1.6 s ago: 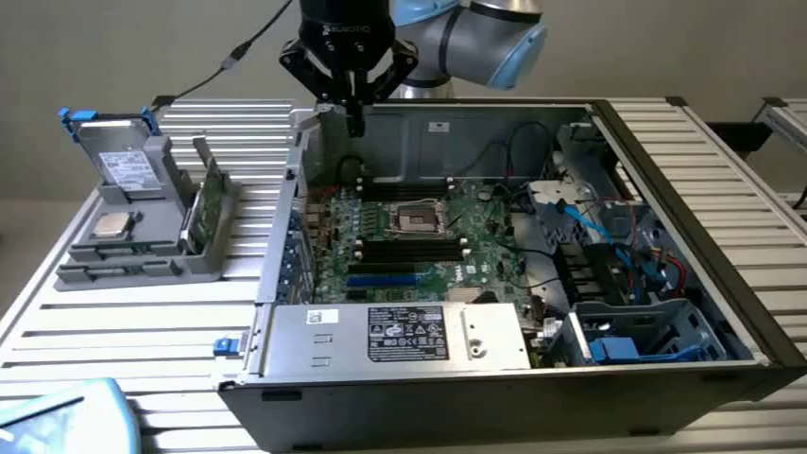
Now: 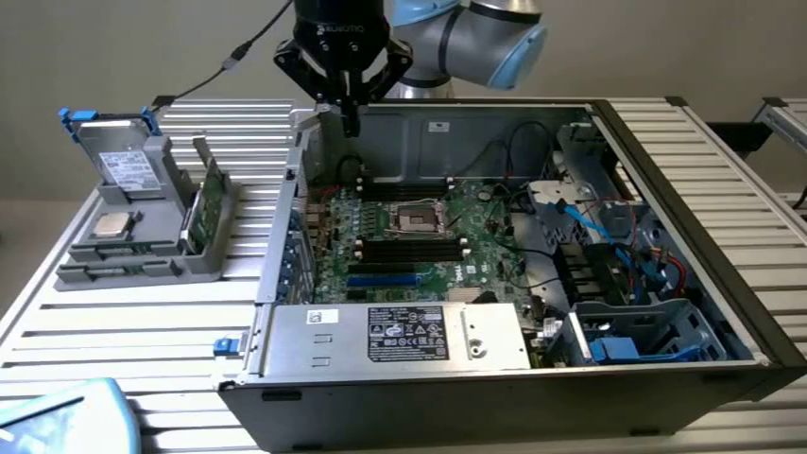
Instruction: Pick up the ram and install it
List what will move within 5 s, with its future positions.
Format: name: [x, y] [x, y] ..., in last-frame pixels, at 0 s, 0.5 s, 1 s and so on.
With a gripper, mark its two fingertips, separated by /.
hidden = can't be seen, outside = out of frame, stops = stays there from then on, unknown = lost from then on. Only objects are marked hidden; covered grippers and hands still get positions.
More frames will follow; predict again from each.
gripper: [352, 130]/[352, 130] [331, 130]/[330, 130] [310, 130]/[309, 130] [289, 132]/[288, 132] [267, 134]/[267, 134] [245, 136]/[245, 136] [224, 138]/[223, 138] [203, 141]/[203, 141] [183, 143]/[182, 143] [162, 145]/[162, 145] [141, 147]/[141, 147]

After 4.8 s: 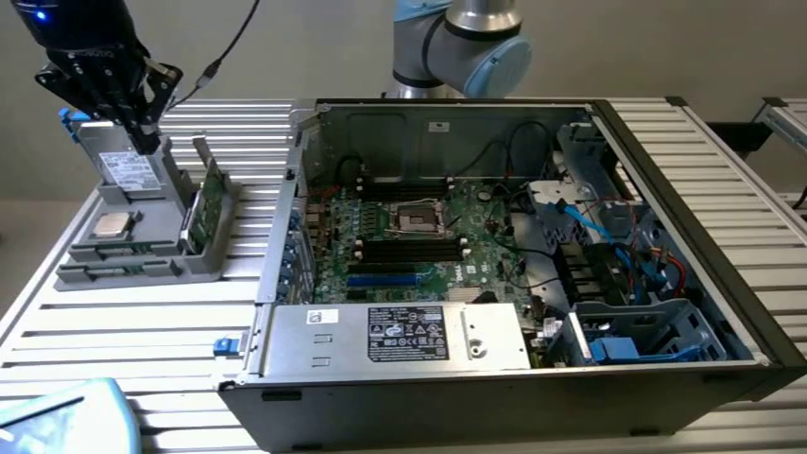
gripper: [150, 147]/[150, 147] [129, 149]/[129, 149] [113, 151]/[113, 151] [102, 153]/[101, 153] [98, 156]/[97, 155] [96, 159]/[96, 159] [92, 163]/[91, 163] [86, 166]/[86, 166] stops

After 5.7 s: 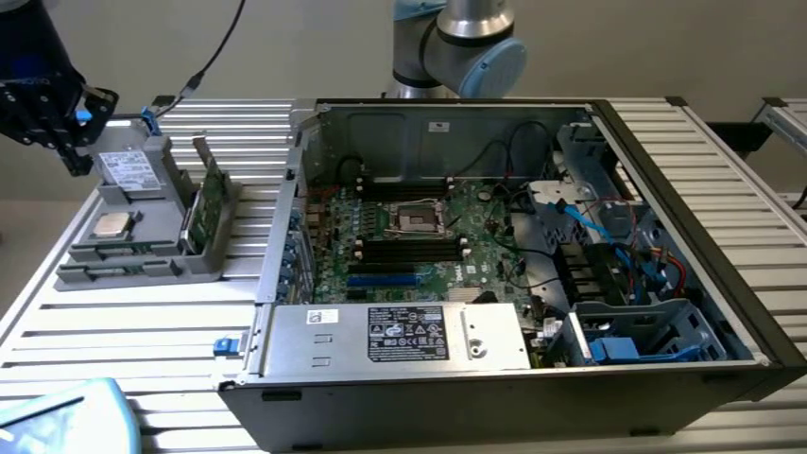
gripper: [82, 167]/[81, 167] [81, 169]/[81, 169] [81, 170]/[80, 171] [81, 173]/[80, 173] [82, 177]/[82, 177] [84, 180]/[84, 181] [86, 184]/[85, 184] [88, 188]/[88, 188] [91, 191]/[90, 191] [94, 194]/[93, 194] [96, 197]/[95, 198]

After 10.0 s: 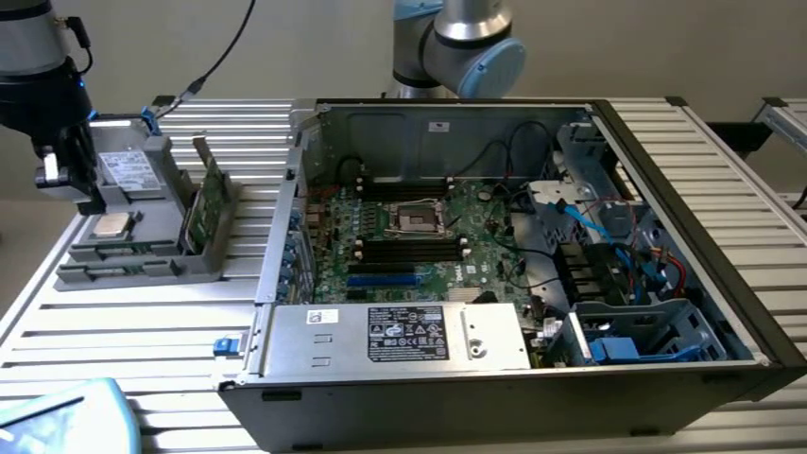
gripper: [93, 209]/[93, 209] [93, 209]/[93, 209] [93, 209]/[93, 209] [93, 208]/[93, 210] [94, 205]/[92, 213] [94, 205]/[92, 213] [94, 203]/[92, 216] [96, 203]/[93, 219] [96, 205]/[93, 221] [94, 208]/[90, 225] [93, 212]/[90, 228]

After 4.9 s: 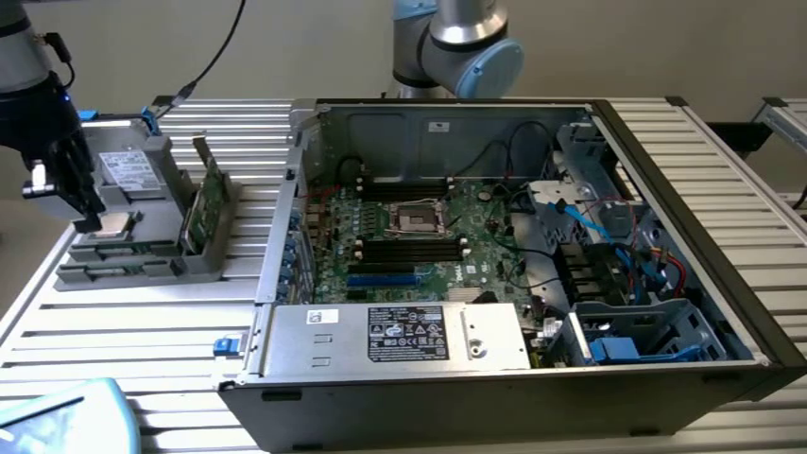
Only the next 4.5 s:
gripper: [93, 211]/[90, 227] [95, 215]/[92, 231] [99, 219]/[95, 236] [102, 223]/[98, 239] [105, 226]/[101, 242] [107, 230]/[103, 246] [109, 234]/[105, 250] [108, 239]/[104, 256] [104, 247]/[99, 264] [105, 247]/[99, 265]

